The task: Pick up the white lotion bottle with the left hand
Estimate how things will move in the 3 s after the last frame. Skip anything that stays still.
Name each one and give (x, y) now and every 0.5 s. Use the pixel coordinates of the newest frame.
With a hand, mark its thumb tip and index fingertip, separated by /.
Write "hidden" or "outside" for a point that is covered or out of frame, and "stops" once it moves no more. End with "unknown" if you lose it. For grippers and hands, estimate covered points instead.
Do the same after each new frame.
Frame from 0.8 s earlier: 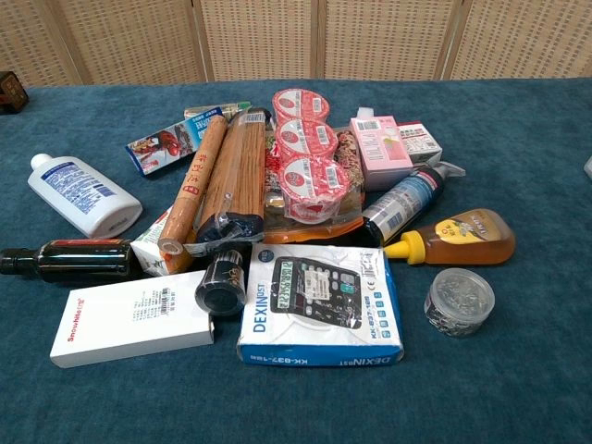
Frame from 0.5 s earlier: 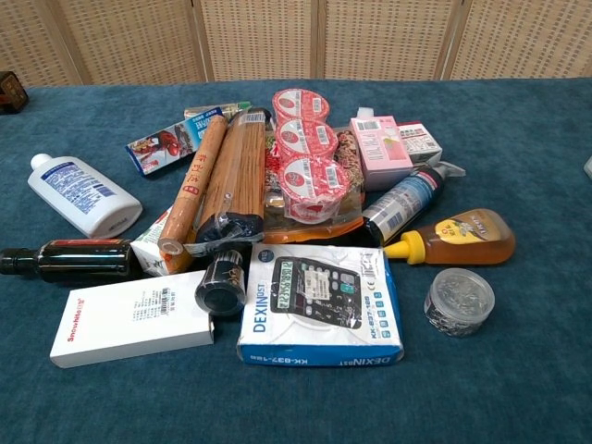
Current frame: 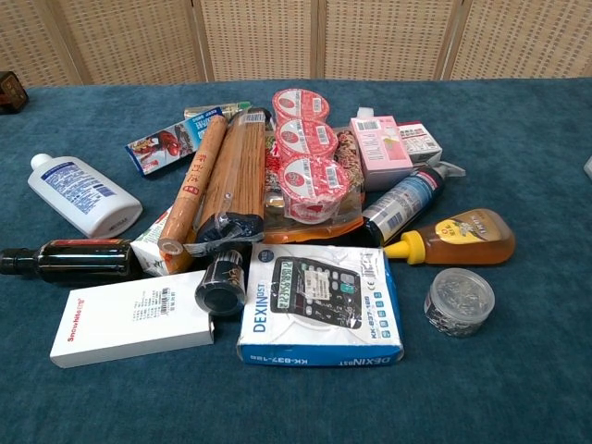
white lotion bottle: (85, 196) (85, 196) (90, 195) (93, 190) (85, 165) (41, 67) hidden
left robot hand: outside (24, 216)/(78, 137) (65, 220)/(111, 160) (101, 220)/(138, 174) (106, 193)/(130, 144) (65, 90)/(88, 43) outside

